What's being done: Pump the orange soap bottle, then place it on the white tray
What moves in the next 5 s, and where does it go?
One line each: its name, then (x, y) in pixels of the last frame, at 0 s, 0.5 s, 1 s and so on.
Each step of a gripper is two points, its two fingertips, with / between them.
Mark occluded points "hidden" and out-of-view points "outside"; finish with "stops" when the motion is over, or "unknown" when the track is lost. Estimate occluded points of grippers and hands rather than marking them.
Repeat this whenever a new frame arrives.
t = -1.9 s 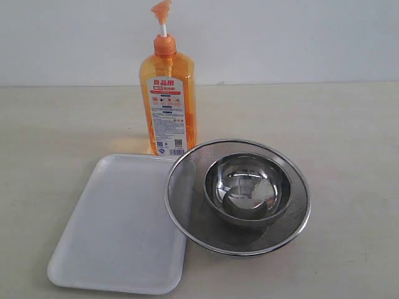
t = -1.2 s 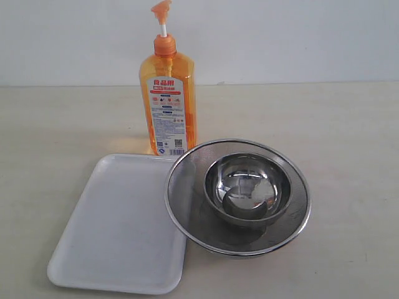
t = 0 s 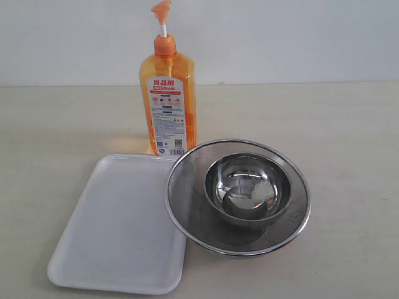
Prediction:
robot's left gripper: outside outside outside outside outside (6, 57)/(9, 58) (23, 56)/(25, 57) (63, 99)/(64, 100) (82, 102)/(82, 102) (95, 83)/(96, 84) (96, 72)/(99, 79)
robot's right gripper: outside outside outside outside outside outside outside outside outside outside (371, 67)/(371, 67)

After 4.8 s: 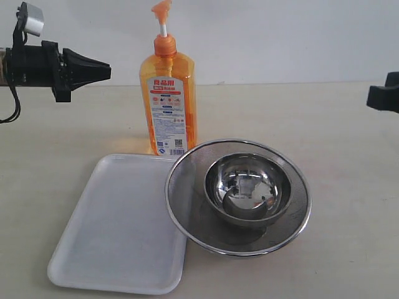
robot's left gripper: (93, 73)/(93, 74) (95, 62)/(108, 82) (97, 63)/(109, 85) (99, 77)/(107, 96) (103, 81)/(103, 82) (103, 81)/(103, 82) (106, 92)/(106, 93) (106, 90)/(106, 91) stops
robot's right gripper: (386, 80)/(386, 80) (366, 60)/(366, 60) (329, 61)/(329, 61) (262, 70)/(262, 70) (204, 92)/(213, 85) (194, 117)/(234, 81) (202, 105)/(249, 78) (200, 100)/(248, 72) (198, 95)/(247, 69) (224, 80)/(225, 80) (290, 70)/(290, 70)

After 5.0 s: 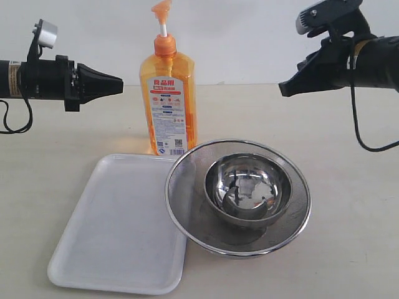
orange soap pump bottle: (168, 96) (168, 96) (164, 96) (161, 96) (160, 96) (169, 95) (179, 95) (181, 93) (180, 96) (175, 99) (180, 86)
robot's left gripper: (106, 87)/(106, 88) (106, 87)/(106, 88) (106, 87)/(106, 88) (106, 89)/(106, 90) (108, 87)/(109, 88) (122, 91)/(122, 93) (139, 90)/(139, 92) (136, 84)/(137, 85) (135, 82)/(135, 83) (133, 81)/(134, 83) (132, 80)/(133, 81)
robot's right gripper: (290, 70)/(290, 70) (226, 66)/(226, 66) (200, 103)/(200, 103) (170, 111)/(181, 104) (171, 105)/(195, 94) (160, 109)/(182, 91) (154, 102)/(178, 82) (153, 100)/(177, 81) (141, 104)/(166, 85) (145, 101)/(163, 88) (149, 91)/(168, 77)

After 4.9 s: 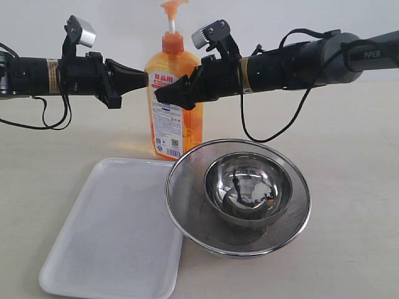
orange soap pump bottle: (175, 97) (199, 44) (282, 49) (361, 59) (349, 128) (340, 142) (353, 159) (360, 153) (357, 152) (343, 154) (333, 157)
robot's left gripper: (133, 81)/(134, 82) (135, 80)/(136, 81) (135, 66)/(136, 68) (131, 51)/(132, 52) (167, 40)/(168, 43) (206, 13)/(207, 16) outside outside outside outside outside
robot's right gripper: (147, 97)/(166, 85) (171, 41)/(193, 23) (249, 36)/(280, 21) (322, 48)/(367, 33) (311, 126)/(357, 107) (298, 140)/(342, 121) (306, 147)/(350, 128) (316, 144)/(365, 128) (317, 141)/(368, 128) (300, 148)/(347, 128) (291, 151)/(334, 127)

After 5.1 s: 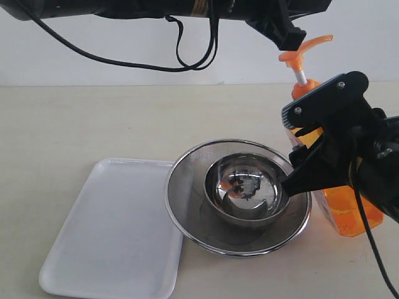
orange soap pump bottle: (332, 158) (332, 158) (331, 158) (330, 158) (331, 159) (333, 160) (333, 160) (335, 159) (336, 157) (331, 150) (324, 144)
robot's left gripper: (297, 0)/(299, 2) (301, 29)/(303, 31) (298, 3)/(300, 5) (296, 18)/(298, 20) (300, 21)/(302, 23) (290, 24)/(292, 25) (309, 44)/(311, 46) (293, 59)/(294, 61) (279, 70)/(280, 72) outside (238, 19)/(240, 21)
robot's right gripper: (290, 152)/(333, 128) (290, 153)/(332, 128) (290, 153)/(332, 128) (288, 154)/(330, 129) (289, 154)/(331, 128) (289, 154)/(331, 127) (290, 155)/(331, 129) (292, 154)/(333, 127) (294, 152)/(336, 125) (293, 151)/(336, 125) (281, 143)/(321, 117)

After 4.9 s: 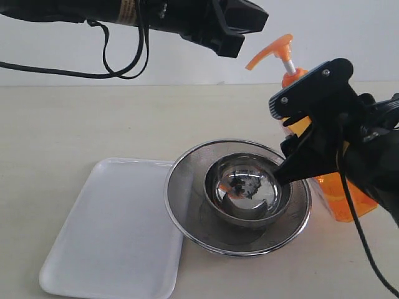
orange soap pump bottle: (325, 143) (322, 151) (322, 152) (322, 153) (322, 153) (322, 153) (324, 154) (328, 155) stops
robot's left gripper: (238, 18)/(239, 20) (241, 24)/(243, 26) (242, 51)/(244, 52) (250, 50)/(252, 51) (251, 48)/(253, 50) (253, 50)/(255, 51) (258, 53)/(260, 55) (252, 62)/(254, 63) stops
robot's right gripper: (284, 141)/(325, 115) (282, 151)/(321, 124) (281, 150)/(321, 125) (278, 152)/(318, 127) (277, 152)/(317, 127) (277, 152)/(317, 127) (280, 152)/(320, 127) stops

